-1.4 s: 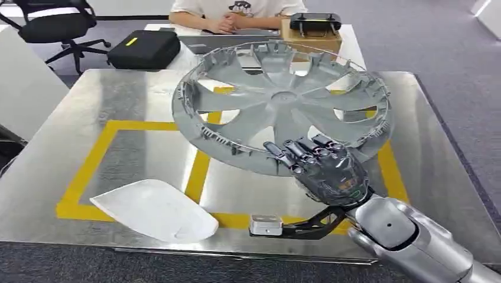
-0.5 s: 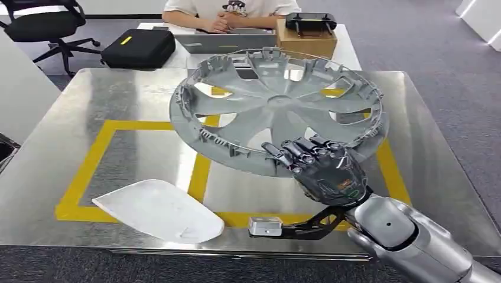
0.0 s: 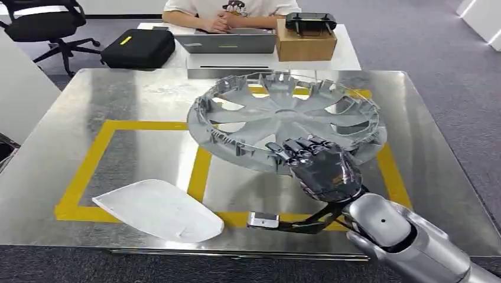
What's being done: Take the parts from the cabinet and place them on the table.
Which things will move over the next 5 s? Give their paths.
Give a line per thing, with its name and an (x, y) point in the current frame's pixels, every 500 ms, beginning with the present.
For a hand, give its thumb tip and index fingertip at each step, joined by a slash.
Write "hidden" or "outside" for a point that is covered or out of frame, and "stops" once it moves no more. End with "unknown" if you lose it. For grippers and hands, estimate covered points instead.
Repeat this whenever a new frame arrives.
gray plastic hubcap: (287, 123) (304, 130) (321, 137) (328, 145) (318, 152) (305, 165) (305, 165) (305, 165) (305, 165) (296, 161) (285, 156)
right robot hand: (283, 158)/(267, 145) (292, 159)/(279, 146) (300, 161)/(291, 146) (299, 167)/(294, 150) (290, 177)/(283, 144) (272, 188)/(280, 140) (259, 188)/(272, 127) (256, 190)/(271, 125) (256, 190)/(271, 125) (258, 189)/(274, 125) (261, 188)/(277, 124)
seated person's left hand: (224, 18)/(231, 27) (224, 18)/(231, 27) (224, 18)/(231, 27) (224, 18)/(231, 27) (224, 18)/(231, 27) (224, 18)/(231, 27) (224, 18)/(231, 27) (224, 18)/(231, 27) (224, 18)/(231, 27) (216, 19)/(223, 28) (207, 21)/(214, 30)
seated person's right hand: (223, 13)/(218, 16) (223, 13)/(218, 16) (223, 13)/(218, 16) (223, 13)/(218, 16) (223, 13)/(218, 16) (223, 13)/(218, 16) (223, 13)/(218, 16) (223, 13)/(218, 16) (223, 13)/(218, 16) (215, 14)/(210, 18) (205, 16)/(200, 20)

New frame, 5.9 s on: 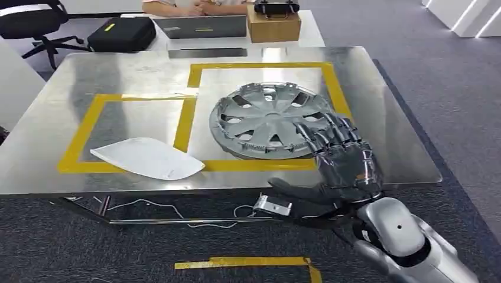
gray plastic hubcap: (274, 121) (274, 107) (274, 93) (275, 79) (278, 66) (276, 55) (279, 42) (278, 34) (275, 26) (274, 21) (275, 20)

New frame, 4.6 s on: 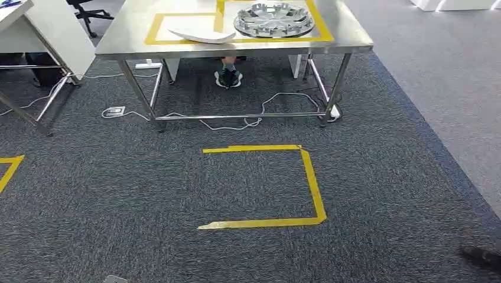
gray plastic hubcap: (274, 20) (276, 20) (277, 20) (254, 18) (197, 18) (139, 22) (72, 35) (22, 48) hidden hidden hidden
standing person's left hand: outside outside outside outside outside outside (466, 96)/(462, 94) (403, 79)/(399, 77) (343, 67)/(339, 66) (284, 64)/(280, 62) (225, 63)/(220, 61)
standing person's right hand: outside outside outside outside outside outside outside (496, 113)/(499, 117) (458, 100)/(465, 104) (395, 85)/(404, 88) (331, 74)/(341, 77)

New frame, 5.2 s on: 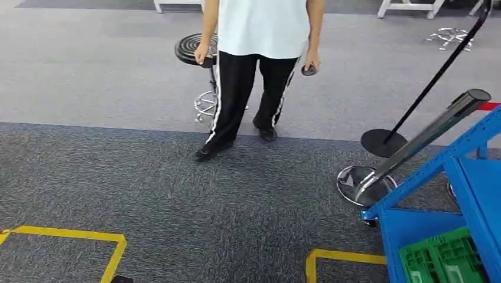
standing person's left hand: (201, 63)/(196, 61) (151, 67)/(146, 65) (92, 80)/(86, 77) (34, 93)/(27, 90) (5, 99)/(1, 97) outside outside outside outside outside outside
standing person's right hand: (306, 70)/(315, 72) (257, 65)/(266, 66) (202, 68)/(211, 70) (149, 71)/(159, 73) (96, 83)/(107, 84) (39, 99)/(51, 100) (2, 114)/(13, 114) outside outside outside outside

